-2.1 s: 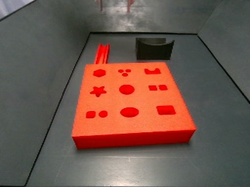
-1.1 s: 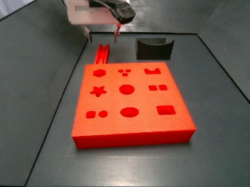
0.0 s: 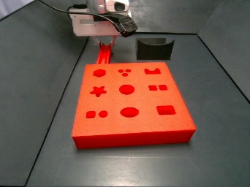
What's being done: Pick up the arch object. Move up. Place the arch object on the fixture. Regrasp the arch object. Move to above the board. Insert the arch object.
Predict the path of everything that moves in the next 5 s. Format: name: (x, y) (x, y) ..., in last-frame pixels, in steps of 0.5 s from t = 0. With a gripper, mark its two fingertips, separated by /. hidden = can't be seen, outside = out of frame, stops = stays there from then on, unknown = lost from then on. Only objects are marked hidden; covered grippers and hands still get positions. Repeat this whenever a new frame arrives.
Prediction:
red arch peg: (104, 55) (104, 53) (105, 52) (104, 41) (102, 25) (101, 10) (106, 4) (119, 3) (131, 3) (143, 1) (150, 7)
gripper: (112, 52)/(102, 52) (112, 51)/(102, 52) (112, 47)/(103, 48) (111, 35)/(101, 36) (111, 22)/(101, 22) (110, 4)/(99, 5) (116, 1)/(104, 1) (130, 0)/(117, 0) (141, 0)/(129, 0) (150, 2)/(138, 3) (158, 2)/(147, 2)

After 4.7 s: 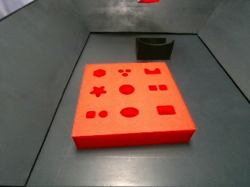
red arch peg: (148, 0) (151, 11) (154, 23) (157, 33) (157, 39) (155, 43) stops
gripper: (153, 2)/(141, 2) (162, 3)/(150, 3) (160, 25)/(149, 25) (158, 42)/(149, 42) (159, 46)/(149, 46) (167, 38)/(145, 38) (171, 21)/(147, 21) (178, 8)/(151, 5) outside outside outside

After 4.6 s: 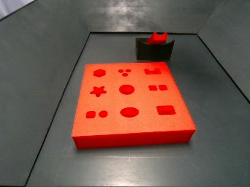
red arch peg: (155, 43) (155, 43) (155, 43) (155, 43) (155, 43) (155, 43) (155, 43) (156, 37) (160, 20) (161, 4) hidden
gripper: outside outside outside outside outside (176, 7)/(149, 6) (172, 28)/(147, 28) (164, 39)/(153, 39) (168, 21)/(157, 19) outside outside

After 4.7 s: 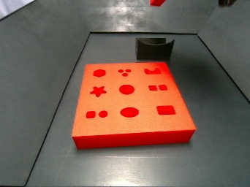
red arch peg: (160, 0) hidden hidden hidden (133, 0) (125, 1) (135, 8) (153, 24) (161, 37) (159, 41) (158, 41)
gripper: outside outside outside outside outside outside outside (167, 8)/(149, 7) (171, 27)/(154, 27) (169, 32)/(152, 32) (168, 31)/(152, 32)

